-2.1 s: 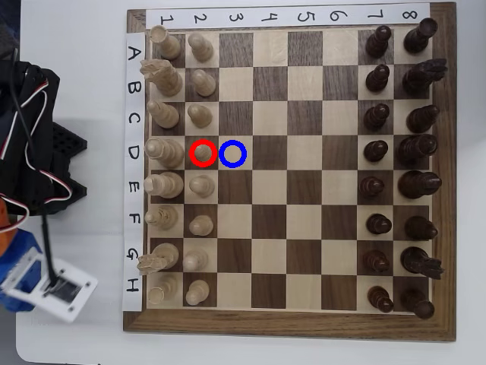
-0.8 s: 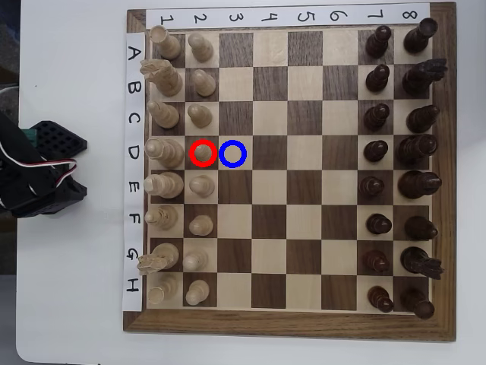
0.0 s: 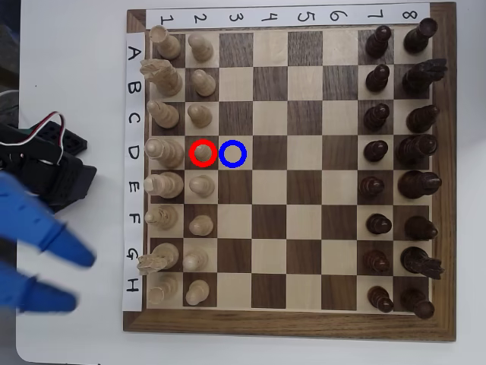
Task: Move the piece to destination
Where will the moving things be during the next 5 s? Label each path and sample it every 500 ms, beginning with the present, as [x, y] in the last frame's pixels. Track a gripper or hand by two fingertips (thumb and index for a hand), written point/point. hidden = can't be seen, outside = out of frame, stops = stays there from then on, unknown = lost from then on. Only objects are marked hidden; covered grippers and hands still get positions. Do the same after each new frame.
gripper: [131, 280]/[119, 305] [191, 179]/[183, 220] [206, 143]/[201, 179] [207, 146]/[201, 180] [204, 151]/[199, 182] [200, 157]/[193, 187] [208, 152]/[202, 185] [201, 138]/[197, 175] [196, 132]/[194, 164] [198, 133]/[196, 158] [201, 134]/[199, 155]

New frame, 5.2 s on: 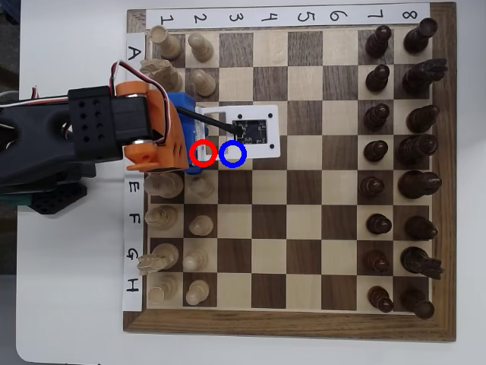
light wooden pawn: [203, 153] [203, 153] [203, 153] [203, 153] [203, 153] [203, 153] [202, 153] [203, 153] [204, 152] [204, 144] [201, 139]
gripper: [204, 133]/[203, 154] [205, 138]/[204, 158] [205, 140]/[203, 160] [205, 140]/[203, 160] [205, 141]/[204, 155] [205, 144]/[204, 150] [204, 144]/[204, 150] [196, 145]/[195, 151] [201, 142]/[200, 148] [207, 135]/[206, 142] [210, 130]/[209, 138]

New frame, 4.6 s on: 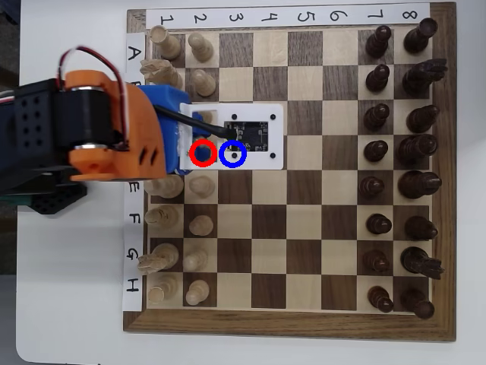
light wooden pawn: [204, 142] [200, 138] [234, 139] [251, 145] [238, 152] [233, 153] hidden hidden hidden [233, 154] [233, 154]
gripper: [208, 134]/[207, 141] [211, 129]/[210, 137] [239, 131]/[238, 138] [252, 135]/[251, 142] [231, 142]/[230, 148] [231, 143]/[230, 149] [237, 145]/[236, 151] [238, 145]/[236, 155] [241, 145]/[237, 168] [232, 139]/[229, 166] [230, 135]/[227, 166]

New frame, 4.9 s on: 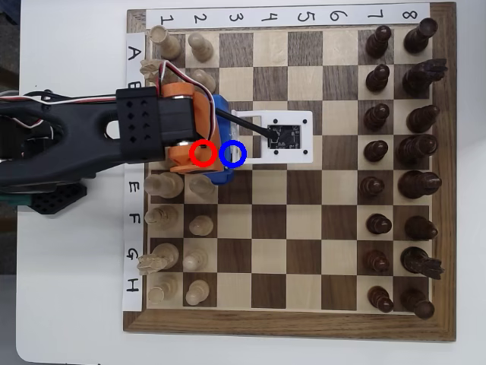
gripper: [230, 136]/[227, 167] [230, 123]/[229, 156] [225, 115]/[224, 150] [214, 110]/[214, 130] [203, 122]/[203, 124] [196, 176]/[196, 176] [177, 285]/[177, 285] [127, 351]/[126, 351] [82, 363]/[81, 363] [51, 355]/[51, 356] [30, 340]/[30, 340]

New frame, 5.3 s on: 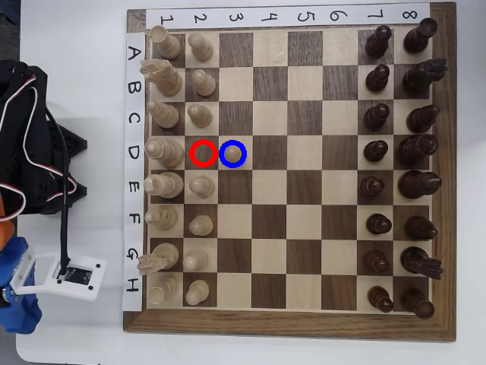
human hand: outside outside outside outside outside [2, 65]/[7, 61] [2, 65]/[7, 61] [5, 65]/[11, 61] [9, 65]/[17, 62] [21, 53]/[18, 59] outside
gripper: [34, 329]/[33, 329] [48, 310]/[48, 310] [51, 299]/[51, 299] stops

